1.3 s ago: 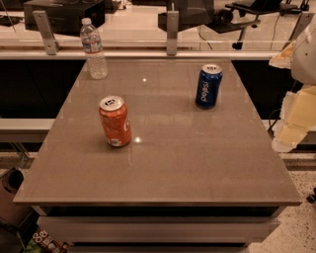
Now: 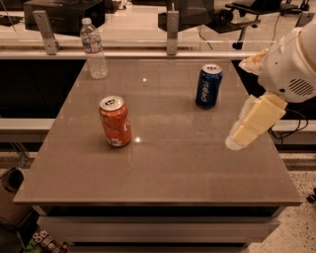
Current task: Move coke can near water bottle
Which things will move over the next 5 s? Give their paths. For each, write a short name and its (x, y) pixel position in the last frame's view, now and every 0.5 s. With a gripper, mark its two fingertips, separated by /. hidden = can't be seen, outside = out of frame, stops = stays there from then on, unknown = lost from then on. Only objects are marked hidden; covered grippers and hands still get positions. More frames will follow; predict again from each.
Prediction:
robot gripper: (230, 145)/(240, 65) (195, 144)/(211, 70) (166, 145)/(189, 78) (154, 141)/(181, 75) (142, 137)/(174, 73) (133, 140)/(166, 77) (125, 142)/(158, 84) (116, 142)/(149, 86) (109, 142)/(143, 88) (105, 131)/(130, 95) (107, 122)/(121, 101)

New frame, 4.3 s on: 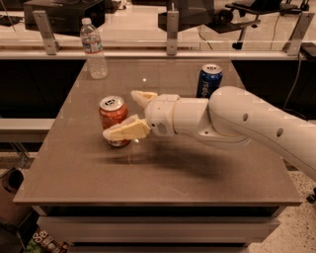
red coke can: (116, 122) (116, 118) (115, 118) (114, 117) (115, 112) (120, 99) (124, 84) (124, 73) (123, 68) (122, 66) (119, 65)
robot gripper: (105, 134)/(132, 93) (107, 125)/(124, 99) (106, 123)/(120, 102) (105, 121)/(119, 100) (106, 117)/(120, 96) (112, 102)/(125, 84) (116, 86)/(129, 69) (115, 75)/(129, 60) (114, 68)/(128, 56) (112, 66)/(126, 54) (110, 65)/(123, 54)

